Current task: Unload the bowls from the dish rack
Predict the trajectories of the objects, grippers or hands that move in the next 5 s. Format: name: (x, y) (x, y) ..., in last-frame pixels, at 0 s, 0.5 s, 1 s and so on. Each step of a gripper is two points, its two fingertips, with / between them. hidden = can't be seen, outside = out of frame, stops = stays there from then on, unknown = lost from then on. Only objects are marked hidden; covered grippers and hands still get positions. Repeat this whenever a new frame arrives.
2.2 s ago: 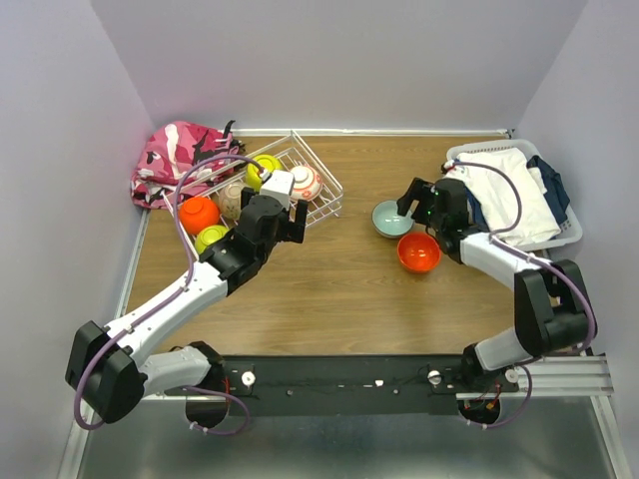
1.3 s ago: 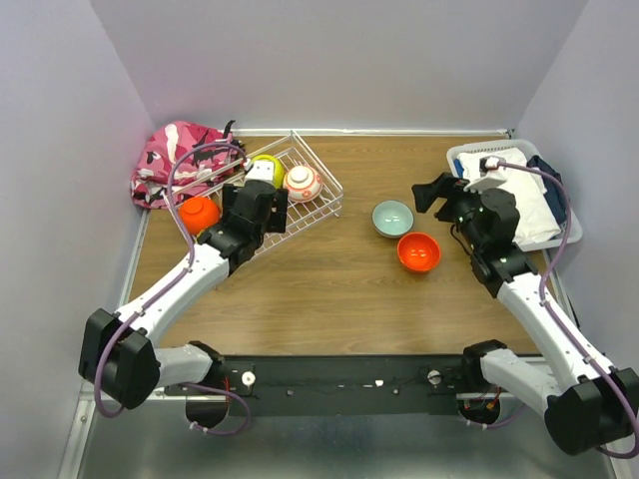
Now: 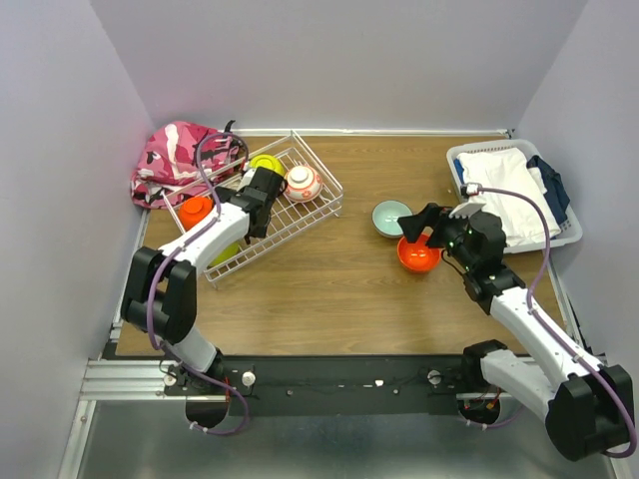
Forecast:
lime green bowl: (221, 250) (220, 250) (220, 246) (223, 241) (228, 234) hidden (274, 203) (300, 208) (318, 214) (327, 221) (345, 233)
robot's left gripper: (213, 225)/(245, 230) (209, 230)/(238, 239) (209, 230)/(236, 240) (222, 221)/(244, 229) (223, 216)/(246, 223) (223, 200)/(250, 202) (241, 194)/(269, 191) (285, 204)/(306, 200) (305, 209)/(321, 206) (303, 216)/(323, 215) (247, 196)/(283, 200)
robot's right gripper: (400, 218)/(427, 219) (400, 221)/(426, 221) (399, 222)/(425, 222) (399, 222)/(425, 222) (399, 222)/(425, 222) (383, 230)/(406, 226) (367, 224)/(383, 222) (345, 223)/(357, 223) (328, 225)/(338, 228) (332, 226)/(332, 226) (358, 233)/(358, 233)

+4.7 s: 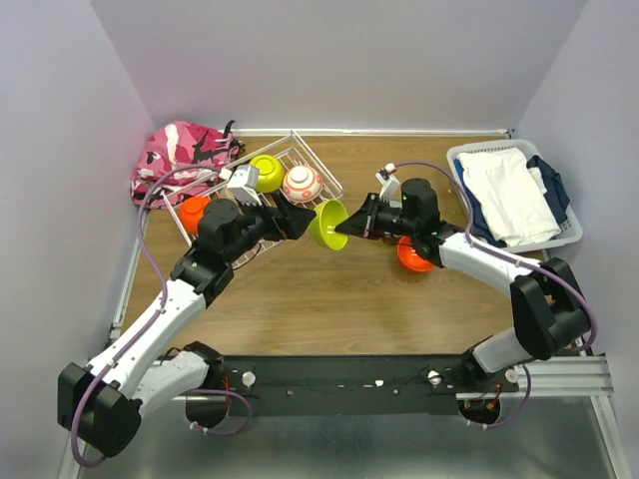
lime green bowl: (329, 225) (355, 239) (364, 253) stops
robot's left gripper: (288, 210)/(314, 211) (226, 202)/(264, 206) (219, 213)/(256, 217) (220, 215)/(257, 220) (222, 220)/(258, 225) (223, 204)/(257, 209) (227, 194)/(255, 208) (234, 195)/(257, 213) (231, 192)/(252, 210) (234, 191)/(252, 207) (237, 188)/(257, 201)
robot's right gripper: (338, 228)/(338, 228) (371, 241)/(371, 241) (381, 257)/(381, 257) (379, 260)/(389, 259) (371, 230)/(398, 225) (373, 225)/(403, 218) (372, 226)/(401, 220) (369, 217)/(399, 210) (361, 213)/(391, 207) (358, 212)/(387, 206) (355, 213)/(383, 206)

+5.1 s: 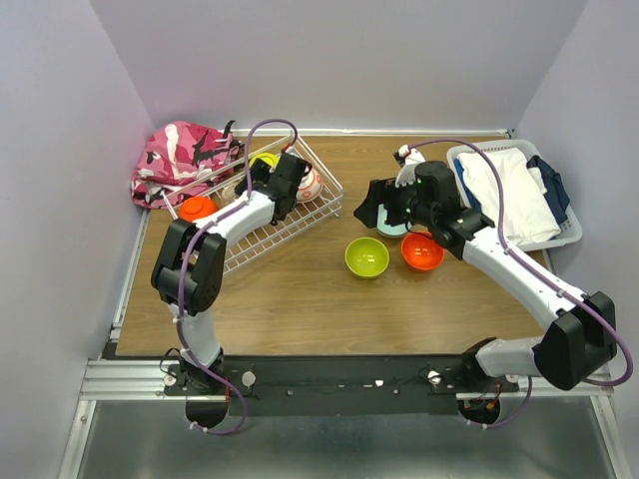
black bowl with patterned exterior: (238, 192) (241, 186) hidden (245, 195) (280, 189) (299, 194) (311, 202) (329, 215) (326, 245) (319, 263) (320, 264)
robot's left gripper: (238, 188)/(258, 201) (237, 188)/(259, 198) (219, 184)/(245, 185) (233, 191)/(257, 185) (264, 190)/(281, 180) (280, 192)/(294, 182) (288, 196)/(300, 187) (267, 189)/(294, 184) (233, 191)/(266, 188) (222, 195)/(256, 193) (224, 196)/(258, 195)
robot's right gripper: (355, 213)/(383, 206) (354, 215)/(381, 208) (346, 217)/(372, 210) (329, 215)/(350, 212) (318, 207)/(335, 208) (311, 198)/(324, 203) (316, 203)/(316, 203) (342, 216)/(342, 216) (338, 242)/(338, 242) (334, 258)/(334, 258) (323, 256)/(343, 246)

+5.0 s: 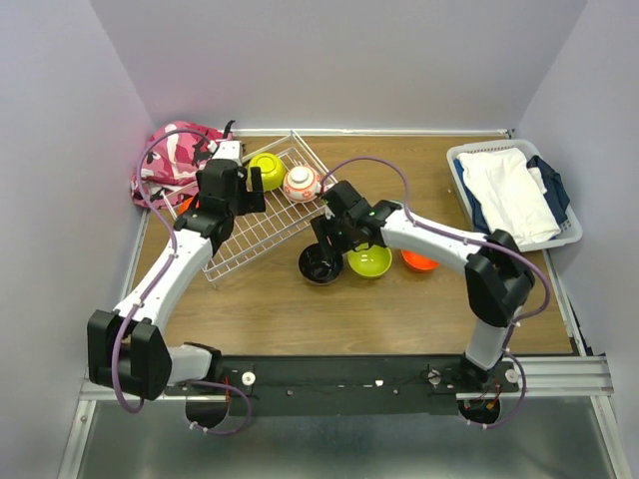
lime green bowl: (266, 172) (266, 172) (266, 172) (266, 172) (266, 172) (266, 172) (265, 172) (261, 172) (261, 166) hidden (323, 222)
robot's left gripper: (224, 196)/(258, 194) (243, 187)/(275, 184) (250, 178)/(278, 166) (250, 183)/(269, 163) (246, 186)/(263, 165) (248, 183)/(264, 161) (249, 177)/(260, 163) (241, 180)/(255, 168) (238, 162)/(259, 161) (287, 175)/(306, 191) (319, 214)/(328, 235)
robot's right gripper: (322, 254)/(343, 244) (325, 231)/(355, 219) (332, 232)/(363, 220) (333, 233)/(365, 221) (337, 237)/(368, 224) (339, 239)/(369, 226) (339, 240)/(370, 226) (340, 240)/(371, 227) (340, 233)/(373, 222) (370, 205)/(404, 203) (366, 196)/(397, 196)

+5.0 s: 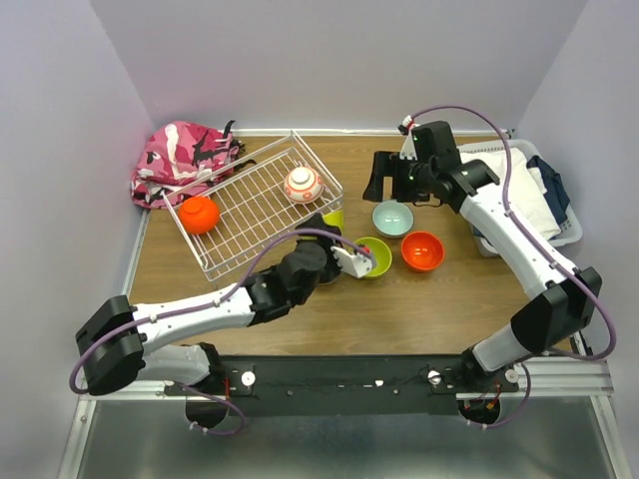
lime green bowl: (323, 222) (326, 234) (334, 236) (334, 240) (341, 236) (355, 223) (369, 231) (372, 238) (371, 248) (369, 253) (369, 253)
robot's left gripper: (320, 216)/(329, 236) (328, 231)/(333, 247) (337, 236)/(340, 250) (339, 239)/(340, 253) (338, 238)/(341, 258) (326, 239)/(340, 263) (317, 229)/(347, 251) (291, 210)/(322, 214) (287, 216)/(315, 214) (286, 215)/(314, 211) (277, 199)/(301, 189)
robot's right gripper: (364, 196)/(396, 196) (354, 207)/(384, 208) (344, 225)/(372, 225) (346, 239)/(354, 239) (350, 241)/(350, 241) (369, 223)/(369, 223) (386, 231)/(386, 231) (387, 230)/(387, 230) (385, 244)/(386, 244) (373, 242)/(397, 238) (384, 221)/(415, 218)

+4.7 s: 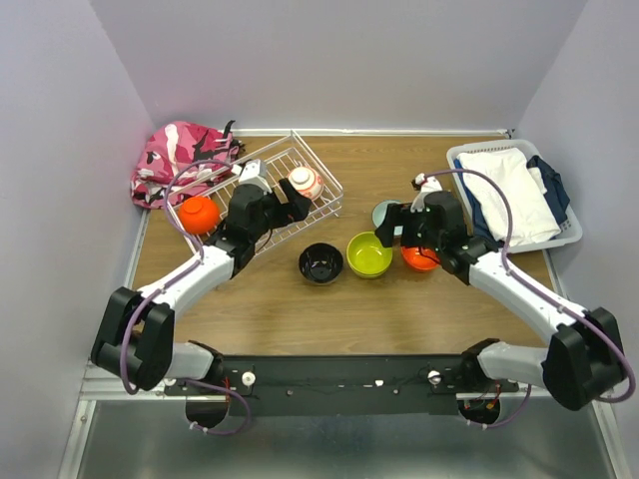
white bowl with red pattern: (304, 185) (304, 185) (304, 185) (306, 185) (311, 188) (316, 195) (318, 198) (318, 201) (319, 204) (318, 206) (313, 208)
robot's left gripper: (282, 206)/(309, 200) (278, 192)/(301, 181) (282, 183)/(305, 171) (281, 177)/(304, 170) (290, 182)/(312, 175) (297, 192)/(317, 184) (298, 201)/(317, 192) (299, 208)/(318, 197) (298, 208)/(318, 196) (298, 208)/(316, 198) (294, 210)/(312, 201)

